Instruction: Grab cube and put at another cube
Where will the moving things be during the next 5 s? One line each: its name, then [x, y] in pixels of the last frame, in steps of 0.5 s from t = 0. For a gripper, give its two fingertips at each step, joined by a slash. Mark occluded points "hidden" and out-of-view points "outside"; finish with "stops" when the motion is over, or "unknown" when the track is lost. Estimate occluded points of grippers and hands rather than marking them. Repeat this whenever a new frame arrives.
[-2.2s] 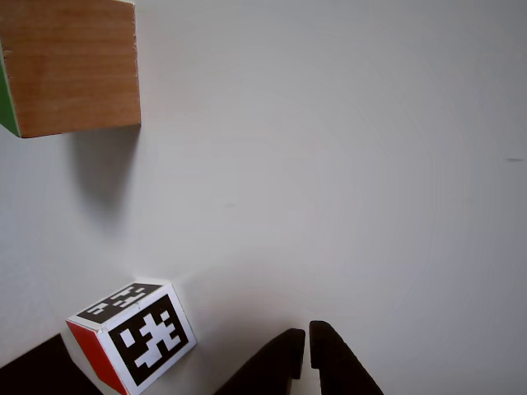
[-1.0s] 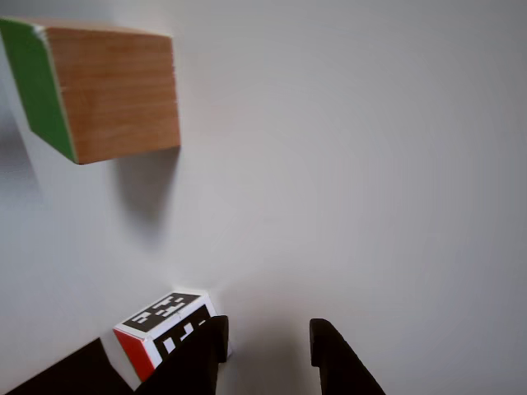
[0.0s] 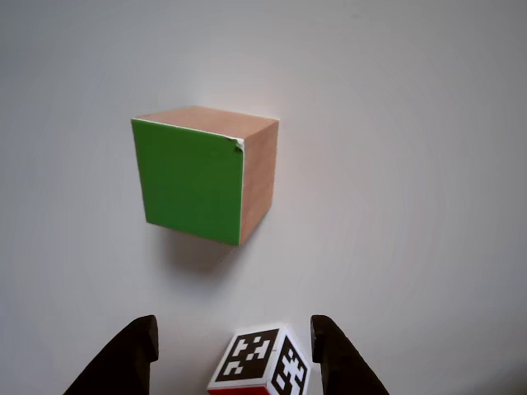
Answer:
wooden cube with green face: [211, 171] [220, 241] [206, 300] [205, 345] [226, 339] stops
black robot gripper: [152, 316]/[315, 316] [89, 328]/[315, 316] [91, 328]/[315, 316] [108, 325]/[315, 316] [147, 317]/[315, 316] stops

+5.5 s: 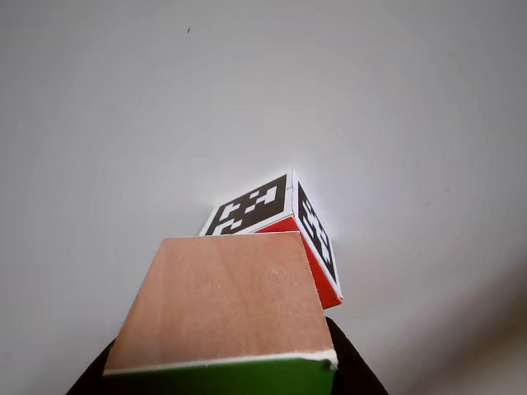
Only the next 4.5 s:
wooden cube with green face: [226, 336] [221, 355] [217, 375] [218, 258] [260, 217] [263, 283] [188, 331] [96, 374] [74, 380] [69, 377]
black robot gripper: [151, 317]/[315, 316] [89, 331]/[316, 316] [26, 346]/[316, 315] [28, 345]/[316, 316] [94, 329]/[315, 317] [241, 322]/[315, 319] [294, 328]/[315, 321] [301, 331]/[315, 322] stops

